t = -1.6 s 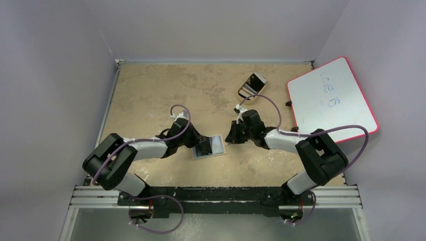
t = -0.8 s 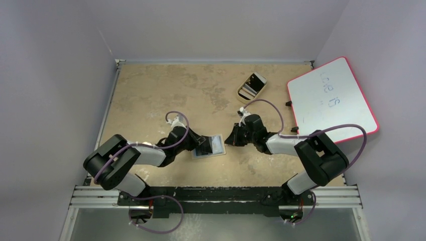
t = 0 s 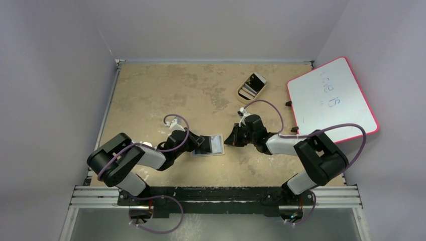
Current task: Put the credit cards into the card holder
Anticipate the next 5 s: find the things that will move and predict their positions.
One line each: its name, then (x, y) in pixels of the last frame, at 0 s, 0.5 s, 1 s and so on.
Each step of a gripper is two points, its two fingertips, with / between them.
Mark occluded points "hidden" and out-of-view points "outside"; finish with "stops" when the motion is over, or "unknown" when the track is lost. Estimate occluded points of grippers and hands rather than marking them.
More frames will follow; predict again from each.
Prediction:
beige card holder with blue sleeves: (208, 146) (207, 145) (204, 146) (203, 147) (203, 148) (203, 148) (209, 149) (217, 146) (221, 145) stops
black credit card: (204, 144) (207, 144) (204, 145) (203, 146) (204, 146) (208, 148) (215, 149) (223, 144) (227, 141) stops
robot's left gripper: (203, 138)/(204, 138) (205, 138)/(208, 136) (200, 138)/(204, 136) (198, 139)/(203, 136) (197, 141)/(203, 138) (203, 141)/(208, 138) (211, 144)/(217, 140) (202, 140)/(208, 137) (204, 143)/(211, 139) (206, 142)/(212, 138) (208, 135)/(214, 131)
robot's right gripper: (225, 142)/(225, 142) (224, 143)/(224, 143) (224, 143)/(224, 143) (225, 144)/(225, 144) (225, 145)/(225, 145) (225, 145)/(225, 145) (225, 145)/(225, 145) (235, 133)/(237, 133) (230, 128)/(234, 129) (230, 136)/(233, 136) (233, 144)/(235, 144)

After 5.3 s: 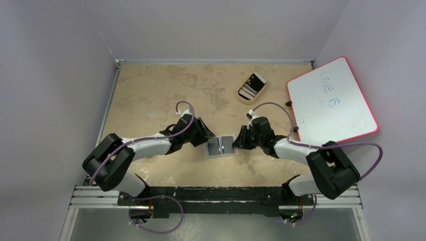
robot's left gripper: (207, 139)/(214, 135) (206, 142)/(212, 138) (207, 141)/(214, 137) (213, 143)/(220, 139) (217, 139)/(223, 136) (225, 140)/(230, 137) (209, 133)/(220, 130) (178, 118)/(194, 118) (168, 121)/(185, 122) stops
robot's right gripper: (233, 144)/(235, 144) (233, 144)/(235, 145) (233, 144)/(235, 145) (232, 144)/(234, 144) (233, 140)/(237, 140) (240, 132)/(244, 132) (245, 95)/(253, 94) (250, 79)/(259, 76) (255, 77)/(263, 72) (258, 77)/(262, 74) (260, 75)/(260, 75)

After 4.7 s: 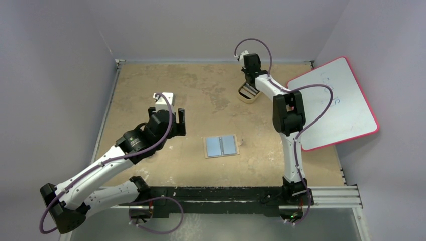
black credit card with chip: hidden hidden hidden hidden (227, 114) (223, 118) (221, 122) (217, 136) (214, 144) (216, 146) (217, 147)
robot's left gripper: (167, 120)/(184, 122) (166, 120)/(184, 121) (170, 121)/(187, 122) (190, 128)/(203, 126) (205, 121)/(214, 118) (216, 118)/(220, 118) (218, 120)/(218, 119) (214, 137)/(214, 137) (212, 142)/(213, 142) (214, 145)/(214, 144) (215, 146)/(215, 145)
robot's right gripper: (259, 76)/(261, 74) (260, 76)/(260, 76) (261, 68)/(261, 68) (244, 91)/(244, 91) (233, 110)/(233, 110) (228, 114)/(228, 114) (227, 116)/(229, 115) (234, 125)/(241, 125) (236, 136)/(242, 137) (239, 137)/(239, 137) (238, 138)/(238, 138)

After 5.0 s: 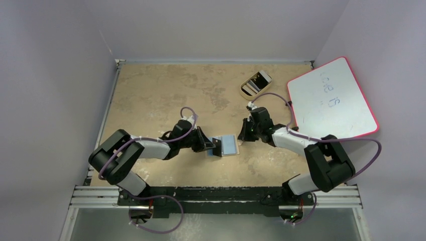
robot's left gripper: (215, 146)/(215, 146) (216, 145)/(216, 145) (215, 143)/(216, 143) (215, 145)/(216, 145) (216, 145)/(216, 144) (217, 142)/(217, 142) (217, 144)/(217, 143) (219, 142)/(219, 142) (220, 141)/(221, 141) stops

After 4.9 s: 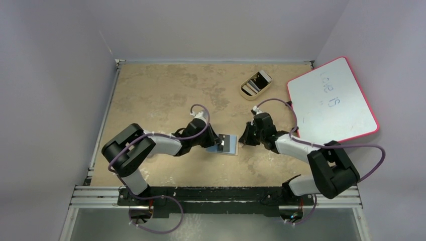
beige card holder with blue sleeves: (222, 144) (222, 144) (222, 144) (223, 144) (224, 145) (224, 145) (229, 145) (235, 146) (233, 147) stops
black credit card with chip: (224, 143) (225, 143) (226, 143) (228, 143) (230, 144) (230, 144) (233, 143) (237, 144) hidden hidden hidden
robot's left gripper: (220, 141)/(222, 141) (220, 141)/(224, 140) (221, 141)/(225, 140) (225, 142)/(230, 141) (213, 139)/(220, 137) (206, 139)/(214, 136) (213, 140)/(219, 135) (226, 137)/(231, 134) (226, 139)/(229, 137) (224, 141)/(226, 140) (226, 142)/(229, 142)

